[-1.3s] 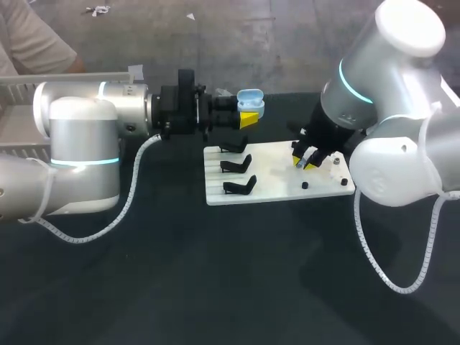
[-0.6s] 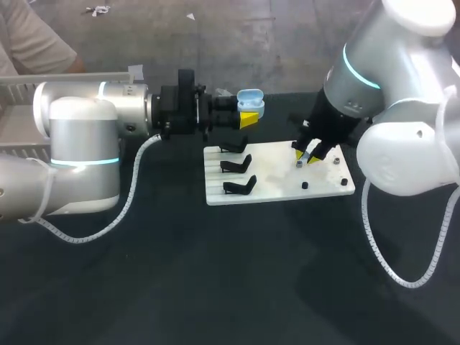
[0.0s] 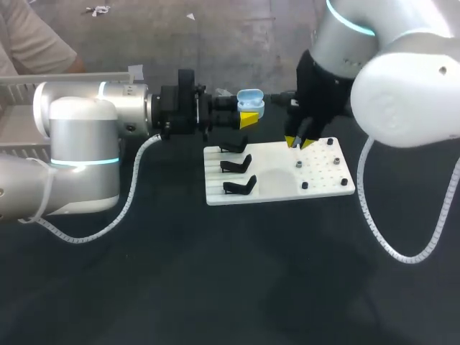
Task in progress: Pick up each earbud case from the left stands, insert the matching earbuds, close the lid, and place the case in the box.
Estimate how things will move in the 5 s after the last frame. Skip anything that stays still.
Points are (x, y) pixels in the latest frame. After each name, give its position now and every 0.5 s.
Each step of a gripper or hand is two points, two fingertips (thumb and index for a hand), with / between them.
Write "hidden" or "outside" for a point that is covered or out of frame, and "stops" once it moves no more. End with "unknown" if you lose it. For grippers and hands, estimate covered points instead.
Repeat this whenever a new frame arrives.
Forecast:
light blue earbud: (296, 143) (276, 114) (264, 101) (257, 99) (251, 97) (248, 97) stops
human hand: outside outside outside outside outside (231, 10)/(224, 19) (212, 33)/(205, 45) (216, 41)/(218, 48) (218, 38)/(221, 46) (218, 33)/(220, 46) (218, 30)/(219, 45)
robot's right gripper: (293, 146)/(301, 147) (271, 117)/(280, 117) (257, 94)/(265, 93) (248, 95)/(256, 93) (245, 98)/(253, 96) (244, 99)/(252, 97) (242, 100)/(250, 98) stops

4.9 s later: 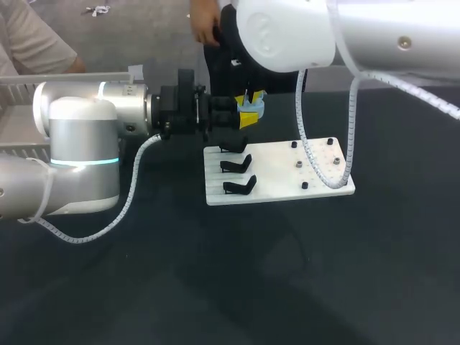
light blue earbud case: (251, 105) (251, 105) (251, 105) (251, 105) (251, 105) (251, 105) (251, 105) (251, 106) (251, 108) (190, 68) (111, 75)
human hand: (218, 30)/(218, 45) (218, 32)/(220, 45) (218, 33)/(221, 45) (218, 35)/(222, 46) (218, 37)/(222, 47) (224, 32)/(222, 48) (223, 29)/(217, 44) (228, 26)/(222, 39) (236, 22)/(230, 34) (274, 37)/(267, 51) (276, 27)/(269, 42)
robot's left gripper: (256, 108)/(257, 115) (256, 108)/(257, 115) (256, 108)/(258, 115) (257, 108)/(258, 115) (257, 108)/(258, 115) (256, 108)/(257, 115) (256, 108)/(257, 115) (256, 108)/(258, 115) (256, 107)/(257, 115) (198, 67)/(200, 76) (117, 73)/(121, 82)
robot's right gripper: (242, 103)/(250, 101) (243, 104)/(250, 101) (241, 105)/(252, 102) (238, 105)/(252, 101) (238, 105)/(253, 102) (234, 82)/(250, 79) (252, 80)/(267, 79) (252, 88)/(268, 86) (254, 85)/(271, 85) (295, 92)/(317, 97) (293, 113)/(322, 122)

